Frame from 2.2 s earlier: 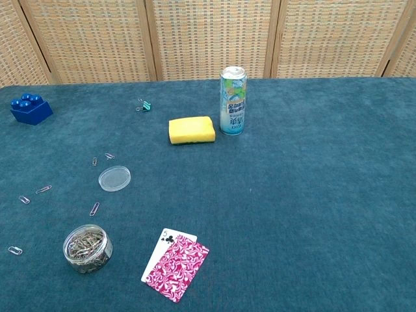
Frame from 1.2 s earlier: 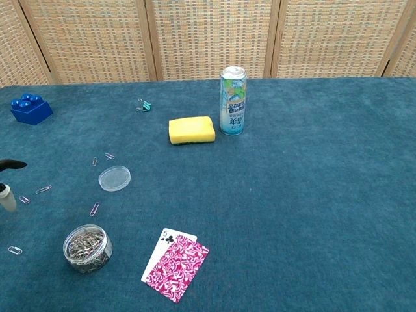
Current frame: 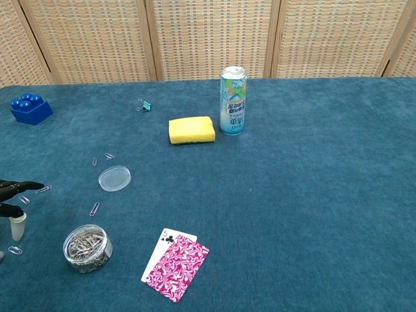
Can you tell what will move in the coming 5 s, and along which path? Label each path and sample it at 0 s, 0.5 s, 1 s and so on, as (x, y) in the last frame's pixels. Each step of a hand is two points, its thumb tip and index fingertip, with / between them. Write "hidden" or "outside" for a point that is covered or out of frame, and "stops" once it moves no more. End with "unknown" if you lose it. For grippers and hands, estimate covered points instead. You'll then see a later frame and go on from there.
silver paper clip: (15, 250) (16, 251) (7, 256) (13, 226) (39, 217) (72, 241) (84, 246) stops
left robot hand: (3, 254)/(17, 240) (8, 259)/(21, 246) (8, 257)/(7, 253) (13, 227)/(10, 222) (39, 218)/(36, 214) (68, 241)/(93, 205) (50, 218)/(88, 166) (24, 191)/(48, 156) (24, 182)/(38, 168) (31, 183)/(44, 178) (37, 190)/(49, 185)

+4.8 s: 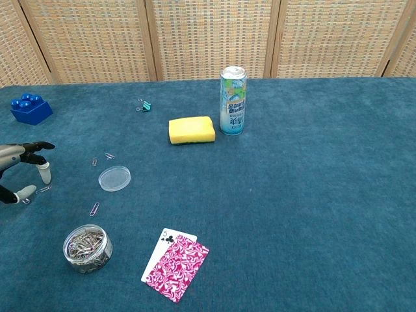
silver paper clip: (44, 189) (44, 192) (43, 192) (43, 192) (43, 192) (43, 194) (36, 198) (35, 192) (44, 184) (54, 234) (68, 237)
left robot hand: (35, 187)/(47, 183) (39, 194)/(51, 189) (32, 186)/(51, 177) (31, 190)/(40, 181) (36, 199)/(44, 188) (39, 200)/(45, 190) (40, 200)/(36, 196) (40, 194)/(34, 190) (49, 186)/(42, 183) (62, 236)/(55, 233) (73, 239)/(69, 235)

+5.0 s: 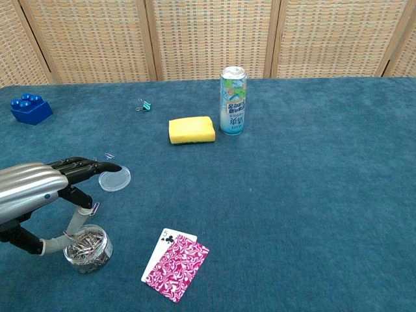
silver paper clip: (68, 237) (83, 244) stops
silver paper clip: hidden (27, 200) (27, 200) (27, 200) (27, 200) (27, 200) (27, 200) (27, 199) (26, 200) (26, 194) (32, 187)
left robot hand: (73, 239)/(69, 235) (66, 239)/(103, 198) (17, 197)/(36, 172) (14, 196)/(27, 178) (18, 195)/(24, 185) (21, 197)/(26, 190) (26, 201)/(30, 195) (28, 202)/(32, 197) (28, 202)/(28, 199) (30, 196)/(28, 193) (36, 189)/(35, 186)

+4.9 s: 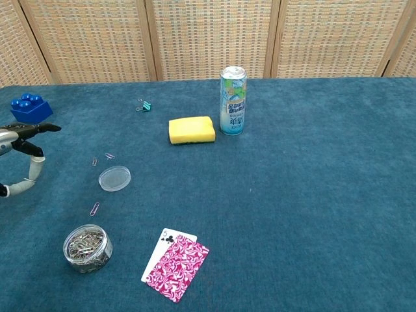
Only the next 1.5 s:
silver paper clip: (29, 180) (44, 213) (64, 235) (76, 241)
left robot hand: (33, 182)/(32, 179) (48, 215)/(47, 211) (67, 238)/(68, 235) (61, 239)/(96, 192)

